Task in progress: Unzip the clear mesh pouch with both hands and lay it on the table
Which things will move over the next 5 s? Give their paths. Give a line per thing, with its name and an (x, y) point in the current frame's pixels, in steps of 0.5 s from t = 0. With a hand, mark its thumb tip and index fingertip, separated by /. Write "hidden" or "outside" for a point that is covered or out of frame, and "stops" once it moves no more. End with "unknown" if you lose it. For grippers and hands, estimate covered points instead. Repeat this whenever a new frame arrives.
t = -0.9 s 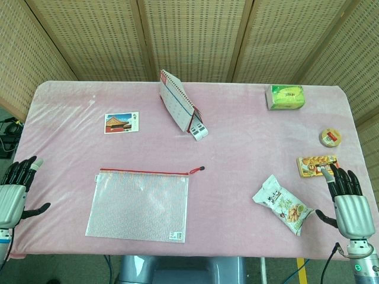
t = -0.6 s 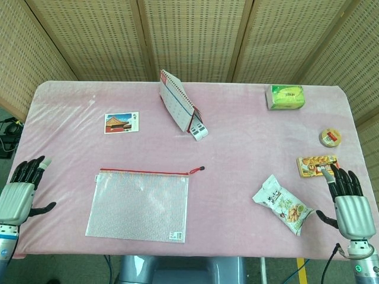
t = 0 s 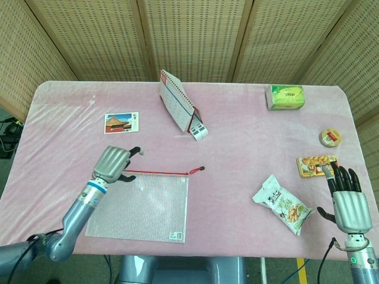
clear mesh pouch with red zipper: (140, 205) (140, 205) (140, 205) (139, 205) (139, 205) (139, 205) (139, 205) (143, 201) (150, 193) (154, 189) (158, 189)
left robot hand: (134, 177)/(142, 154) (168, 173)/(174, 159) (185, 173)/(189, 163) (190, 174)/(194, 165) (194, 174)/(197, 165) (195, 173)/(198, 169) (195, 170)/(198, 167) (194, 163)/(196, 160) (189, 154)/(191, 151) (190, 152)/(191, 149) (193, 153)/(194, 151)
right robot hand: (318, 208)/(323, 167) (318, 206)/(323, 166) (316, 206)/(321, 166) (318, 206)/(324, 166) (321, 205)/(326, 166) (321, 205)/(328, 166) (321, 205)/(327, 166) (315, 205)/(320, 166) (282, 196)/(283, 160) (234, 185)/(232, 157) (211, 180)/(210, 157)

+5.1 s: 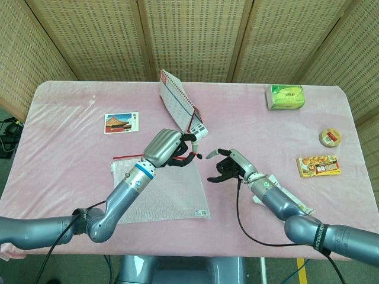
clear mesh pouch with red zipper: (158, 189) (159, 188) (163, 188) (166, 185) (169, 184) (177, 181) (183, 174) (188, 167) (189, 166) (191, 171) (192, 172)
left robot hand: (194, 154)/(195, 151) (195, 154)/(196, 152) (199, 158)/(200, 155) (199, 159)/(200, 156) (190, 155)/(191, 152) (175, 150)/(176, 147) (152, 146)/(153, 143) (128, 142)/(129, 139) (116, 142)/(116, 139) (104, 146)/(100, 111) (68, 171)/(58, 127)
right robot hand: (208, 179)/(207, 157) (199, 175)/(202, 159) (197, 170)/(202, 157) (199, 166)/(204, 158) (201, 163)/(204, 158) (205, 157)/(209, 155) (216, 151)/(220, 149) (227, 147)/(231, 145) (230, 149)/(234, 146) (237, 161)/(246, 127) (280, 183)/(279, 144)

